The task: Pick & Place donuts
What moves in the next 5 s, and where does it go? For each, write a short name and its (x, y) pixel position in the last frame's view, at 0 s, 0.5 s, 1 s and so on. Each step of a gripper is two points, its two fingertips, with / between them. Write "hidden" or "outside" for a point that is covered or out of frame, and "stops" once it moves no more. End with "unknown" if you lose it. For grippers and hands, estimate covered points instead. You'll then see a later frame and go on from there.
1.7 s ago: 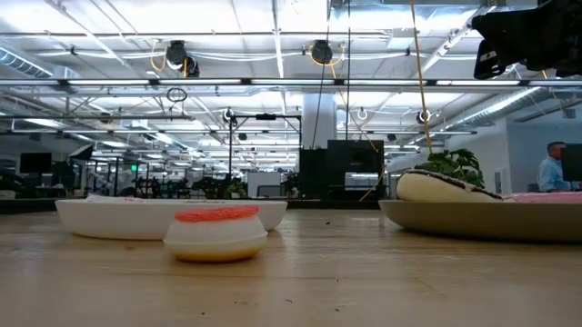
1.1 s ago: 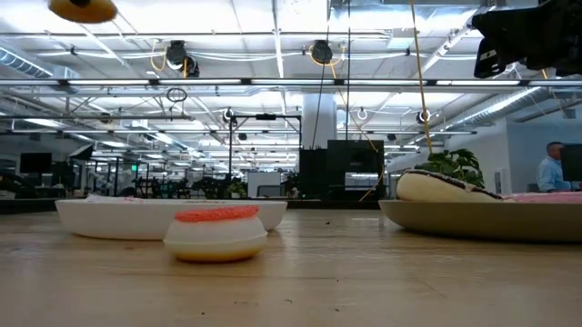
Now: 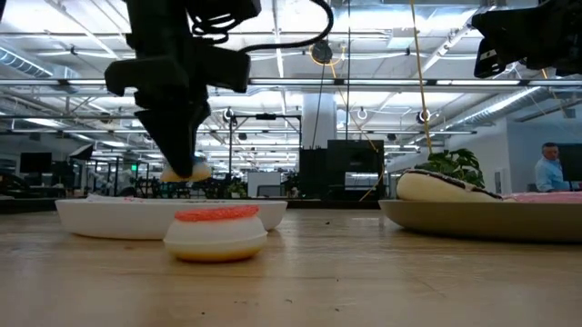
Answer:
blue frosted donut: (186, 171) (182, 183) (185, 181) (189, 171) (185, 176) (189, 176) (188, 173) (188, 169) (206, 163) (220, 164) (221, 191)
robot's left gripper: (189, 181)/(187, 182) (183, 199)/(177, 201) (186, 194)/(175, 196) (187, 182)/(181, 182) (190, 184)/(172, 182) (196, 182)/(179, 183) (193, 179)/(172, 181) (194, 175)/(171, 179) (214, 166)/(200, 166) (227, 162)/(217, 158) (209, 171)/(198, 172)
robot's right gripper: (476, 15)/(476, 15) (476, 15)/(476, 15) (476, 15)/(476, 15) (476, 15)/(476, 15) (476, 16)/(476, 16) (474, 25)/(474, 25) (442, 54)/(442, 54) (351, 74)/(351, 74) (292, 103)/(292, 103) (245, 121)/(245, 121) (219, 154)/(219, 154)

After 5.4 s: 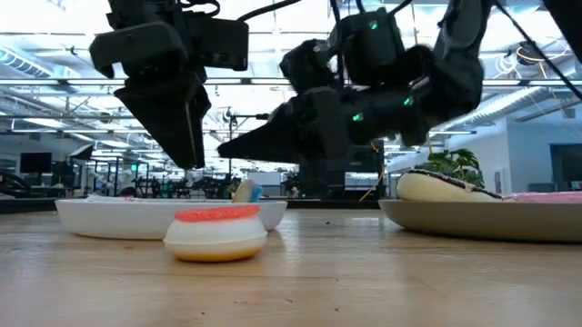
blue frosted donut: (246, 195) (246, 195) (246, 195) (246, 194) (239, 199) (232, 203) (227, 205) (225, 205) (218, 203) (219, 192) (218, 141)
robot's left gripper: (206, 170)/(195, 171) (201, 167)/(181, 173) (172, 145)/(159, 150) (174, 146)/(162, 151) (174, 146)/(162, 151) (191, 166)/(176, 174) (212, 183)/(188, 196) (218, 201)/(197, 215) (227, 200)/(210, 212) (220, 200)/(219, 200) (221, 139)/(221, 138)
robot's right gripper: (227, 149)/(227, 149) (268, 142)/(268, 142) (273, 174)/(273, 174) (271, 178)/(271, 178) (255, 191)/(255, 191) (255, 197)/(255, 197) (259, 196)/(259, 196) (251, 196)/(251, 196) (248, 201)/(248, 201) (248, 199)/(248, 199) (255, 179)/(255, 179)

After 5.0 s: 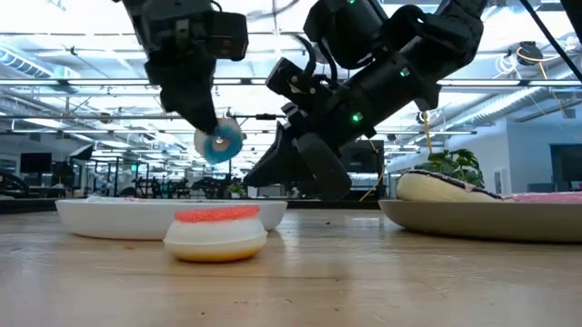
blue frosted donut: (218, 141) (219, 119) (200, 74) (186, 52) (189, 55) (193, 63) (197, 75) (200, 80) (202, 81) (216, 103) (237, 142)
robot's left gripper: (221, 139)/(221, 138) (215, 141)/(215, 140) (195, 64)/(195, 63) (179, 41)/(178, 40) (184, 50)/(184, 49) (191, 57)/(190, 56) (196, 75)/(196, 75) (197, 71)/(197, 71) (189, 66)/(173, 53) (134, 95)/(101, 78) (119, 87)/(93, 76)
robot's right gripper: (255, 179)/(255, 179) (269, 189)/(269, 189) (255, 99)/(255, 99) (252, 45)/(246, 45) (241, 40)/(235, 45) (217, 47)/(214, 52) (209, 68)/(206, 72) (210, 76)/(209, 77) (214, 82)/(214, 83) (223, 104)/(224, 104) (249, 134)/(249, 134)

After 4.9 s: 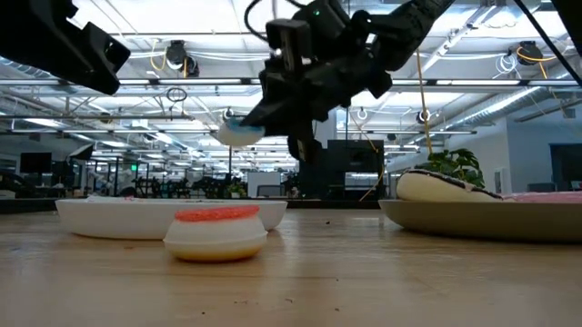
blue frosted donut: (239, 132) (230, 181) (226, 197) (231, 196) (238, 197) (245, 202) (250, 206) stops
white plate: (171, 218) (171, 218) (171, 218) (180, 218) (194, 217) (203, 217) (209, 216) stops
robot's left gripper: (120, 85)/(94, 74) (132, 89)/(110, 82) (140, 95)/(121, 90) (140, 95)/(120, 90) (135, 99)/(114, 93) (134, 99)/(114, 93) (134, 98)/(113, 92) (160, 70)/(143, 61) (171, 70)/(157, 61) (176, 68)/(165, 57) outside
robot's right gripper: (245, 126)/(245, 127) (240, 171)/(240, 171) (232, 196)/(234, 198) (228, 185)/(242, 204) (232, 172)/(245, 191) (244, 172)/(257, 187) (264, 147)/(274, 158) (272, 155)/(272, 155) (271, 164)/(271, 164) (277, 104)/(277, 104) (374, 20)/(374, 20)

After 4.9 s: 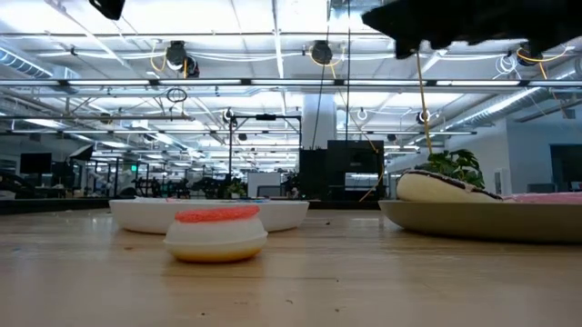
red frosted donut: (216, 234) (216, 234) (216, 234) (216, 234) (216, 234) (216, 234) (221, 234) (236, 233) (245, 234) stops
robot's left gripper: outside outside (133, 34)/(123, 23) outside outside (221, 149)/(157, 138) (222, 228)/(173, 252) (238, 219)/(197, 239) (250, 178)/(218, 184) (254, 222)/(225, 237) (253, 251)/(229, 272)
robot's right gripper: (357, 13)/(357, 13) (421, 15)/(421, 15) (437, 26)/(437, 26) (440, 25)/(440, 25) (444, 15)/(444, 15) stops

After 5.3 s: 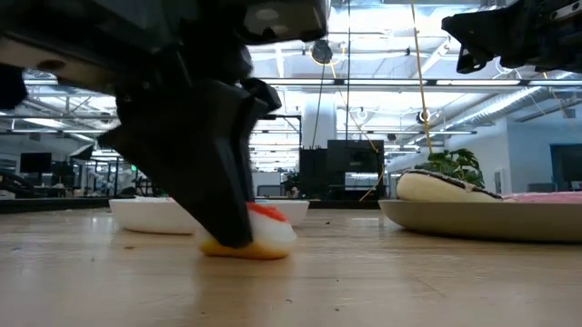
red frosted donut: (247, 232) (207, 88) (195, 167) (194, 191) (196, 202) stops
robot's left gripper: (236, 241)/(233, 243) (215, 65)/(214, 65) (202, 184)/(202, 185) (204, 193)/(198, 197) (209, 188)/(200, 194) (173, 37)/(170, 35) (154, 36)/(154, 36) (138, 38)/(138, 38) (144, 83)/(144, 83) (146, 90)/(146, 90) (148, 91)/(146, 90)
robot's right gripper: (443, 14)/(443, 14) (443, 15)/(443, 15) (443, 16)/(443, 16) (443, 17)/(443, 17) (443, 17)/(443, 17) (442, 15)/(442, 15) (458, 17)/(458, 17) (464, 24)/(464, 24) (457, 45)/(457, 45) (456, 60)/(456, 60) (456, 66)/(456, 66)

